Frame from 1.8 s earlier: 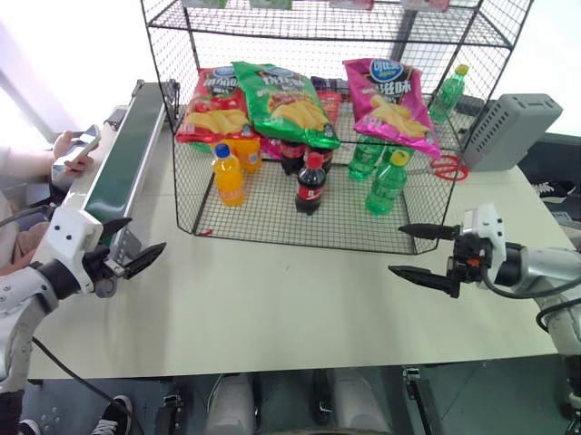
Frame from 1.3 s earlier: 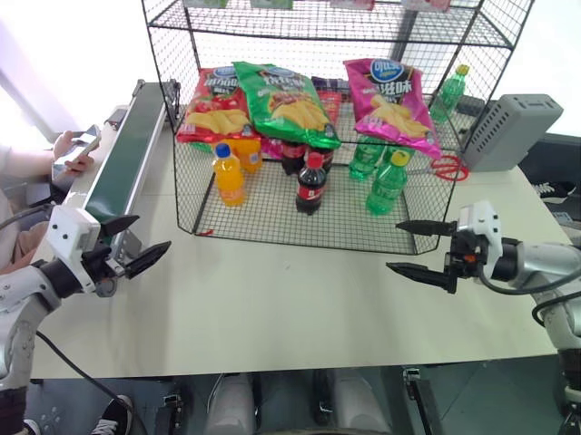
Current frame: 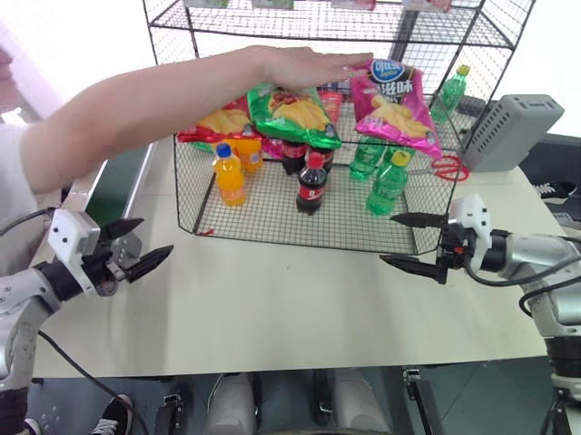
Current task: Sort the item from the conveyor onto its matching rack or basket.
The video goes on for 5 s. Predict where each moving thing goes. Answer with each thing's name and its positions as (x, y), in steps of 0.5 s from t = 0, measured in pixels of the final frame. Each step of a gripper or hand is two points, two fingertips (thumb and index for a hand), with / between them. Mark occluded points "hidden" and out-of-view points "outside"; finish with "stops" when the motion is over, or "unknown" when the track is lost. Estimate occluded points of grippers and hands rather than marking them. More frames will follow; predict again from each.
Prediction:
pink chip bag: (391, 106) (374, 111) (158, 133) (122, 128) (141, 116) (143, 119) (126, 145) (114, 177) (99, 214) (83, 256) (84, 256)
left gripper: (144, 219)/(174, 246) (146, 223)/(176, 250) (143, 220)/(174, 244) (143, 222)/(173, 247) (143, 227)/(173, 253) (134, 232)/(165, 259) (92, 249)/(127, 282) (46, 273)/(80, 313) (44, 274)/(75, 314) (54, 263)/(84, 303) (62, 265)/(77, 287)
right gripper: (389, 218)/(379, 256) (389, 214)/(378, 253) (387, 213)/(377, 252) (382, 213)/(373, 252) (377, 213)/(368, 252) (361, 212)/(352, 251) (324, 217)/(319, 258) (298, 227)/(296, 272) (297, 228)/(295, 273) (301, 224)/(299, 268) (304, 223)/(301, 268)
hand on the left: outside outside outside outside outside outside (47, 146)/(68, 158) (27, 168)/(44, 181) (22, 174)/(41, 188) (27, 175)/(45, 190) (23, 178)/(40, 193)
hand on the right: (350, 77)/(370, 72) (355, 84)/(372, 77) (149, 81)/(169, 67) (121, 91)/(139, 80) (150, 103)/(164, 98) (111, 150)/(122, 153) (27, 210)/(36, 220) outside outside outside outside

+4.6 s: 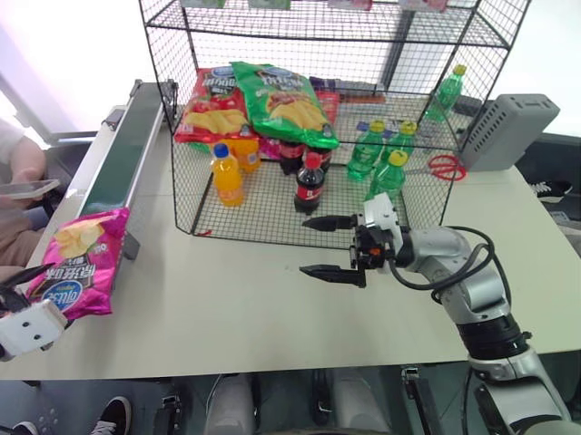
pink chip bag: (80, 265) (84, 254) (95, 237) (134, 224) (193, 212) (224, 215) (232, 205) (242, 205) (256, 212) (316, 189) (416, 106)
left gripper: (55, 263)/(83, 306) (64, 266)/(75, 282) (81, 247)/(85, 251) (120, 227)/(125, 228) (172, 213)/(177, 214) (207, 214)/(212, 215) (214, 204)/(218, 205) (215, 202)/(220, 203) (218, 204)/(224, 206) (212, 198)/(218, 211) (205, 185)/(215, 203)
right gripper: (302, 224)/(300, 268) (304, 223)/(301, 268) (307, 220)/(304, 264) (316, 214)/(315, 254) (332, 219)/(348, 249) (307, 220)/(322, 257) (312, 225)/(330, 260) (312, 228)/(326, 257) (309, 235)/(315, 248) (349, 222)/(351, 224) (423, 154)/(425, 156)
hand on the left: (25, 178)/(43, 194) (22, 178)/(39, 193) (16, 175)/(35, 190) (13, 172)/(33, 186) (20, 169)/(38, 182) (12, 165)/(34, 183) (17, 160)/(36, 184) (19, 160)/(38, 181) (19, 160)/(38, 179) (23, 158)/(41, 177) (25, 156)/(43, 175)

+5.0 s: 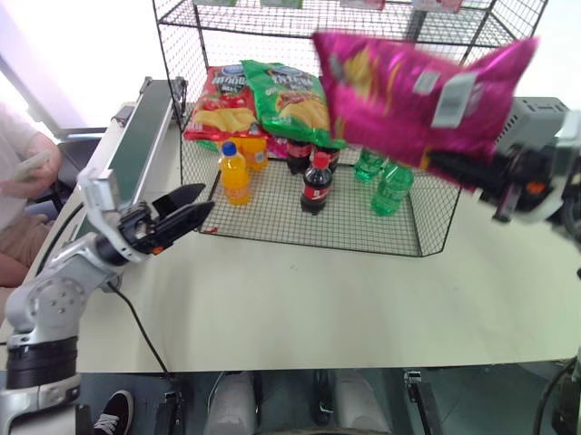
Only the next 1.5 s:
pink chip bag: (416, 106) (400, 111) (393, 98) (390, 93)
left gripper: (205, 185)/(215, 203) (212, 189)/(224, 211) (215, 192)/(229, 215) (215, 197)/(230, 220)
right gripper: (423, 154)/(425, 156) (431, 137)/(430, 140) (425, 117)/(423, 122) (428, 94)/(404, 125)

